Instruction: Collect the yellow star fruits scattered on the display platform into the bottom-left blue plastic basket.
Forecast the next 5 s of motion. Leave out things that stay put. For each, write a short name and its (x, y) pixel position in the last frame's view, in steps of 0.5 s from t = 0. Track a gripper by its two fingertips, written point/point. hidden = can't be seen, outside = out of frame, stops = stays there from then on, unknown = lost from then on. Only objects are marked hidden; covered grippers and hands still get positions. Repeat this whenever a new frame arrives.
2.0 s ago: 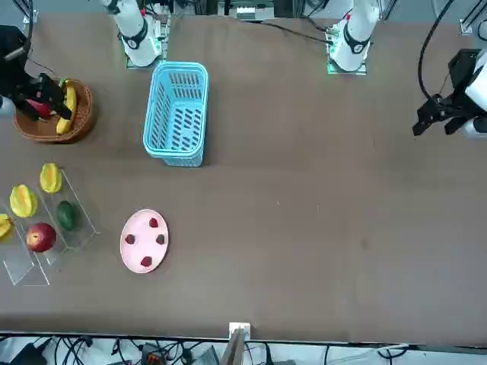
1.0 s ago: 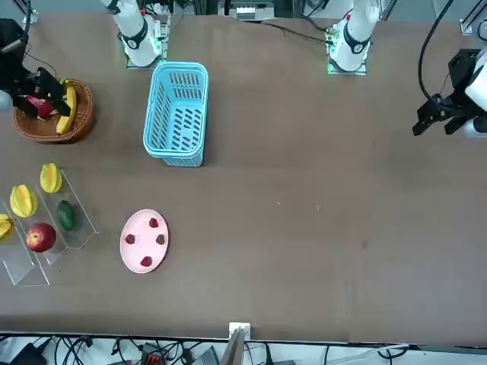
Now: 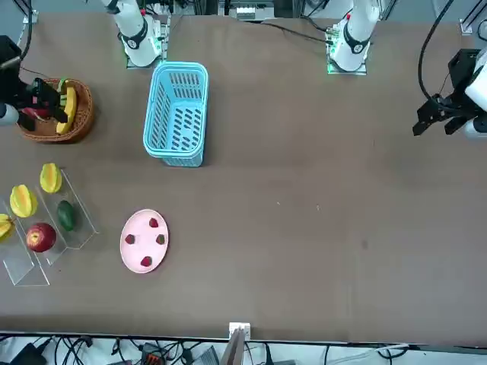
left gripper: (66, 120)/(34, 128) (51, 131)/(19, 137) (33, 146)/(5, 149) (11, 163)/(0, 166) outside outside outside outside outside outside outside

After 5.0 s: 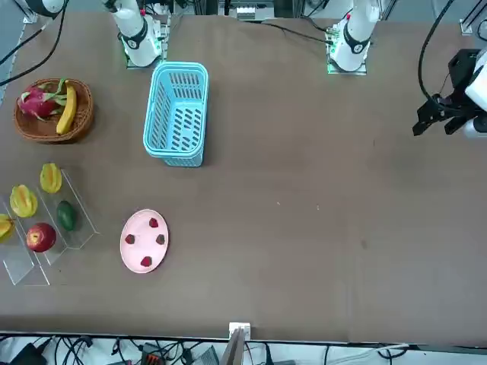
yellow star fruit: (2, 228) (2, 228) (2, 228) (2, 229) (1, 226) (0, 213) (24, 190) (72, 170) (116, 144) (165, 132) (173, 123)
left gripper: outside outside outside outside outside outside outside (71, 170)/(65, 174) (119, 141)/(115, 145) (172, 124)/(167, 131) (173, 116)/(168, 125)

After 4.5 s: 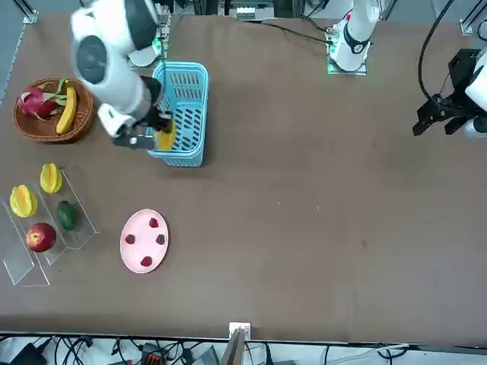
yellow star fruit: (165, 132) (173, 123) (181, 113) (186, 110) stops
left gripper: (172, 124)/(167, 131) (173, 116)/(168, 125) (174, 109)/(169, 119) (146, 109)/(142, 121) (91, 123)/(92, 136) (57, 146)/(57, 159) (38, 166)/(28, 181) (19, 187)/(0, 202) (22, 190)/(4, 204) (25, 192)/(9, 206) (28, 195)/(14, 208)

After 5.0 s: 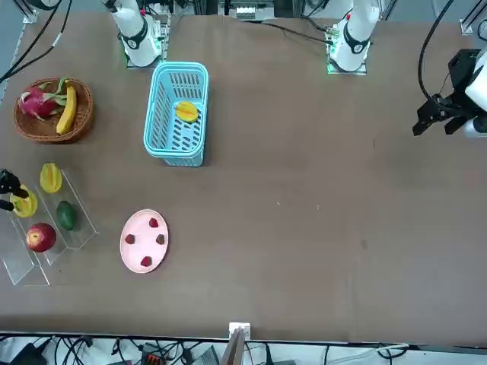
yellow star fruit: (24, 201) (24, 200) (24, 200) (20, 197) (16, 195) (20, 186) (49, 163) (103, 135) (148, 113) (165, 111) (179, 143)
left gripper: (28, 195)/(14, 208) (27, 197)/(16, 207) (26, 198)/(17, 207) (22, 194)/(12, 204) (17, 191)/(7, 201) (22, 181)/(11, 191) (52, 159)/(41, 166) (106, 131)/(97, 136) (154, 106)/(150, 115) (175, 106)/(169, 112) (178, 110)/(174, 119)

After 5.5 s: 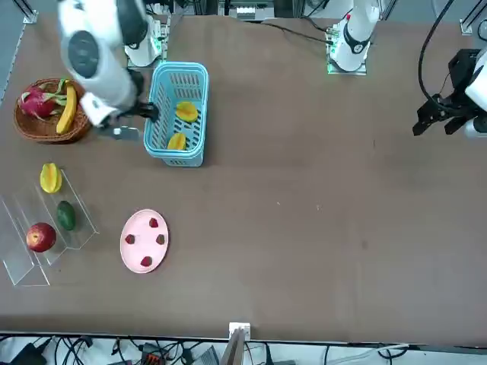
left gripper: (156, 109)/(155, 120) (109, 121)/(103, 132) (76, 142)/(57, 147) (56, 159)/(32, 162) (52, 167)/(31, 172) (54, 171)/(34, 176) (56, 174)/(37, 179) (57, 176)/(40, 179) (56, 176)/(43, 180) (54, 178)/(43, 181) (51, 179)/(41, 182)

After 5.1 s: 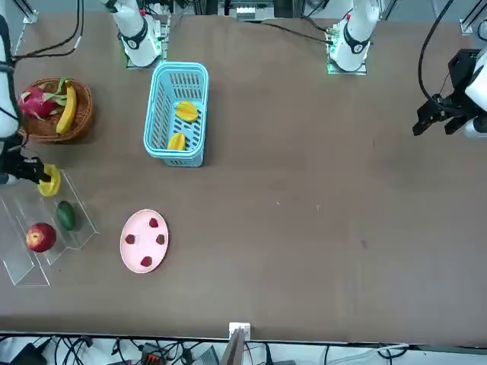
yellow star fruit: (177, 143) (177, 143) (177, 143) (177, 143) (179, 143) (187, 141) (191, 141) stops
yellow star fruit: (49, 180) (61, 164) (99, 145) (137, 127) (167, 116) (173, 130) (176, 137) stops
left gripper: (50, 179)/(40, 182) (61, 163)/(49, 166) (101, 143)/(91, 147) (141, 123)/(133, 128) (173, 108)/(167, 115) (181, 113)/(176, 121) (169, 115)/(166, 126) (133, 124)/(119, 130) (102, 132)/(73, 132) (87, 131)/(57, 130) (80, 125)/(52, 124)

